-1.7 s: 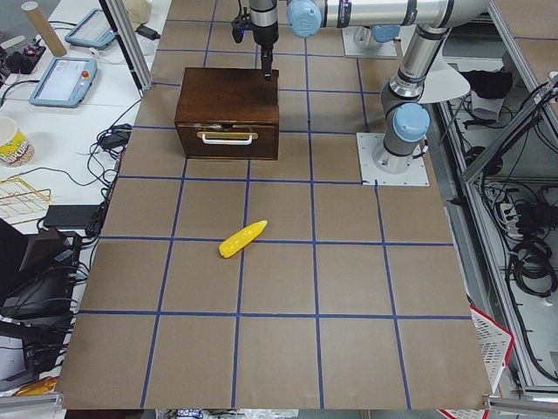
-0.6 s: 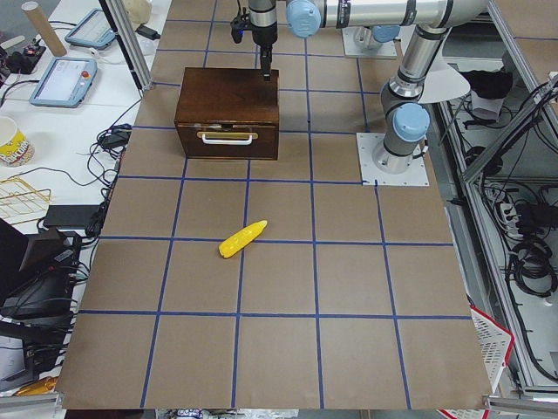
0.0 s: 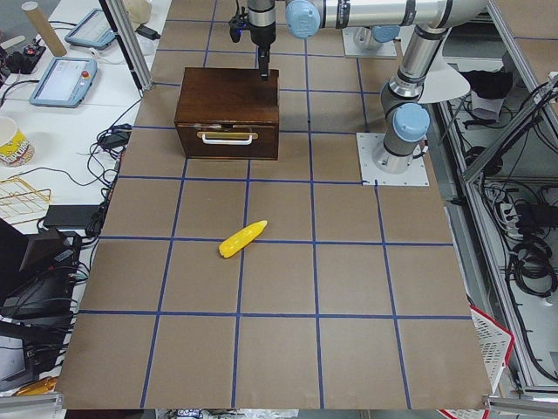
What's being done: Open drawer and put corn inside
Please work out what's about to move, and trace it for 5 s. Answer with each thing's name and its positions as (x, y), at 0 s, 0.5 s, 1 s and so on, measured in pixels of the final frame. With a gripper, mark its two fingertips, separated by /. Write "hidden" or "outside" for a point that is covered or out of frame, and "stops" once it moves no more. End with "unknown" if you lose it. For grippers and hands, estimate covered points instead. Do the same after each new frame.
robot's left gripper: (265, 81)/(266, 63) (264, 81)/(265, 63) (258, 87)/(257, 69) (244, 106)/(243, 84) (237, 133)/(236, 108) (223, 148)/(225, 123) (219, 156)/(223, 131) (220, 159)/(223, 134) (221, 161)/(224, 136) (224, 162)/(226, 138) (226, 163)/(227, 138)

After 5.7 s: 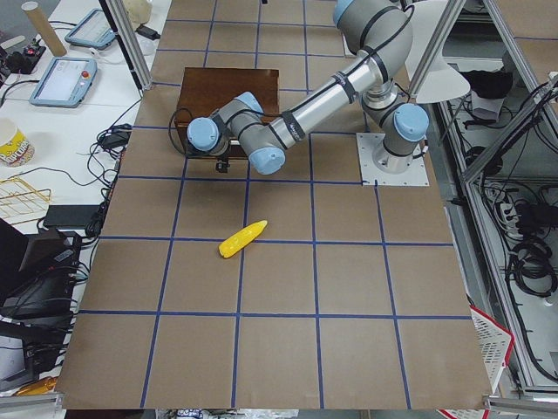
wooden drawer with white handle: (228, 127) (228, 127) (228, 127) (228, 127) (228, 130) (228, 132) (227, 136) (227, 140) (227, 142) (227, 145) (226, 149)
robot's left gripper: (227, 165)/(229, 140) (227, 164)/(228, 140) (228, 164)/(229, 140) (228, 166)/(229, 141) (227, 168)/(228, 144) (227, 173)/(228, 148) (227, 177)/(229, 152) (228, 183)/(230, 158) (228, 186)/(229, 161) (227, 189)/(230, 164) (225, 197)/(228, 171)

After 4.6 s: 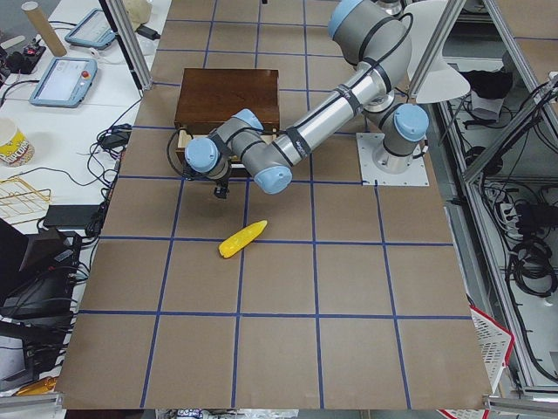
robot's left gripper: (227, 190)/(230, 165) (224, 197)/(228, 172) (222, 201)/(226, 176) (222, 201)/(226, 176) (222, 202)/(226, 175) (221, 212)/(220, 184) (225, 218)/(219, 193) (233, 236)/(225, 213) (242, 239)/(232, 217) (245, 245)/(234, 225) (244, 249)/(233, 229)

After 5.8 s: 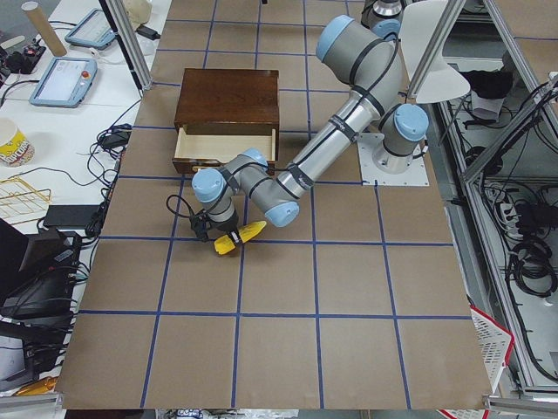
yellow corn cob: (239, 237) (228, 215) (217, 193) (216, 170) (215, 148) (217, 142) (220, 147) (221, 150) (222, 153) stops
robot's left gripper: (238, 243)/(233, 235) (225, 232)/(221, 222) (213, 199)/(212, 192) (208, 162)/(208, 156) (210, 143)/(210, 138) (212, 145)/(213, 139) (215, 150)/(216, 144) (216, 150)/(217, 144) (216, 154)/(220, 134) (214, 147)/(219, 126) (213, 123)/(219, 103)

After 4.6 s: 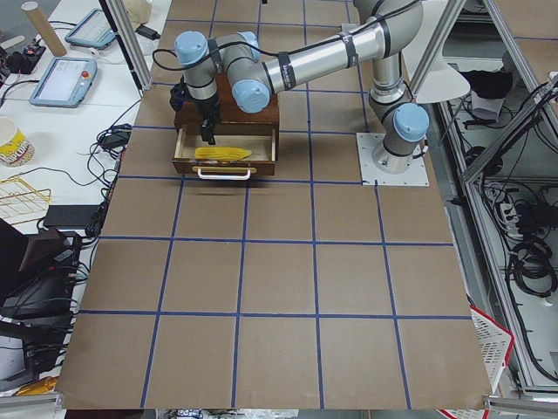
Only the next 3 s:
robot's left gripper: (213, 145)/(219, 125) (215, 119)/(220, 100) (225, 87)/(230, 70) (241, 81)/(244, 64) (251, 79)/(253, 62) (253, 79)/(256, 61) (258, 80)/(260, 63)

